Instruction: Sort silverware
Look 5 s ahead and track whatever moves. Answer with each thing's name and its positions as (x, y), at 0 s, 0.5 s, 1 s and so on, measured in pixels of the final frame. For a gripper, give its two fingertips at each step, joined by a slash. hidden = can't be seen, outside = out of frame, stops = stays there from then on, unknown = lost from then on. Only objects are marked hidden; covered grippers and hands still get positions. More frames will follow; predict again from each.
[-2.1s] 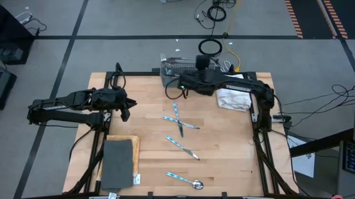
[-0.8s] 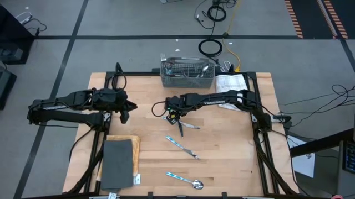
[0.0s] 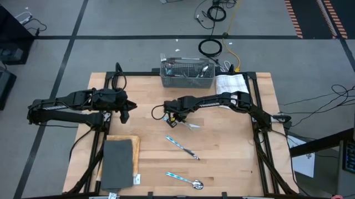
knife with blue patterned handle: (180, 116) (193, 94) (204, 74) (198, 71) (187, 71) stops
robot's right gripper: (179, 120)/(179, 120) (187, 102)/(187, 102) (211, 65)/(211, 65) (200, 58)/(200, 58) (192, 64)/(192, 64) (192, 69)/(189, 67) (193, 64)/(190, 61) (201, 60)/(202, 55) (187, 132)/(189, 126) (186, 152)/(187, 146) (180, 151)/(181, 145)

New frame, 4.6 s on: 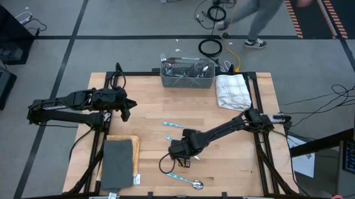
knife with blue patterned handle: (183, 148) (183, 148) (185, 145) (194, 130) (204, 99) (203, 81) (196, 73) (190, 70) (187, 71) stops
robot's right gripper: (182, 152)/(183, 146) (180, 151)/(182, 146) (183, 149)/(184, 149) (190, 136)/(190, 136) (205, 97)/(205, 97) (213, 72)/(213, 72) (203, 58)/(203, 58) (198, 61)/(198, 61) (196, 64)/(195, 62) (198, 61)/(194, 56) (196, 70)/(198, 64)

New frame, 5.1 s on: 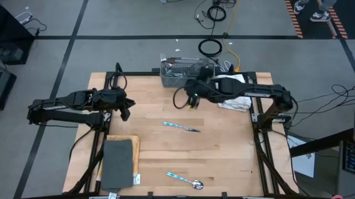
knife with blue patterned handle: (181, 127) (181, 127) (181, 127) (181, 127) (181, 127) (189, 105) (196, 84) (201, 64) (194, 59) (189, 62) (187, 64)
robot's right gripper: (191, 82)/(194, 76) (185, 120)/(185, 113) (177, 129)/(178, 121) (179, 130)/(180, 124) (180, 128)/(180, 128) (183, 118)/(183, 118) (202, 78)/(202, 78) (202, 54)/(202, 54) (195, 55)/(195, 55) (192, 61)/(192, 60) (192, 60)/(188, 56)

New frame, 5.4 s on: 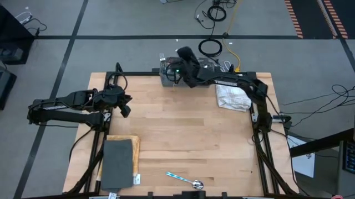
spoon with blue patterned handle: (186, 180) (186, 180) (186, 180) (186, 180) (186, 180) (187, 180) (190, 167) (200, 114) (210, 78) (214, 65) (212, 67)
robot's left gripper: (131, 97)/(132, 98) (133, 98)/(134, 100) (135, 100)/(136, 102) (135, 102)/(136, 104) (135, 102)/(136, 104) (135, 102)/(136, 103) (135, 101)/(136, 103) (135, 101)/(136, 103) (134, 101)/(135, 102) stops
robot's right gripper: (193, 55)/(190, 50) (189, 81)/(192, 75) (182, 161)/(183, 153) (191, 184)/(191, 176) (188, 185)/(189, 178) (192, 181)/(193, 178) (194, 170)/(194, 170) (196, 117)/(196, 117) (217, 75)/(217, 75) (222, 59)/(222, 59) (217, 62)/(217, 62)

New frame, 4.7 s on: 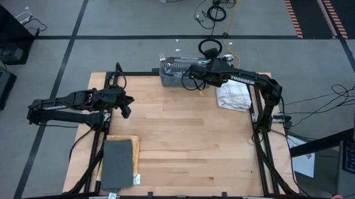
spoon with blue patterned handle: (214, 64) (210, 70) (207, 76) (207, 90) (207, 106) (207, 107) (207, 107) (207, 108) (207, 108) (205, 109) (196, 89)
robot's right gripper: (220, 59)/(220, 59) (215, 65)/(215, 65) (211, 69)/(210, 68) (214, 70)/(210, 64) (214, 87)/(216, 80) (207, 108)/(212, 105) (203, 110)/(209, 108) (203, 103)/(209, 103) (206, 108)/(207, 107) (205, 112)/(205, 112) (195, 82)/(195, 82)

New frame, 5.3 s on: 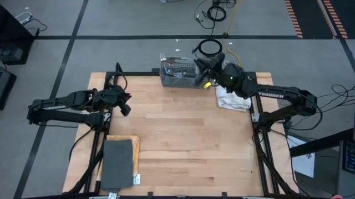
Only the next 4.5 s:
robot's right gripper: (195, 59)/(195, 59) (207, 58)/(207, 58) (202, 61)/(202, 61) (200, 64)/(202, 63) (202, 60)/(207, 57) (211, 60)/(216, 58) (204, 52)/(210, 49) (196, 48)/(204, 44) (194, 53)/(202, 49) (198, 49)/(200, 48)

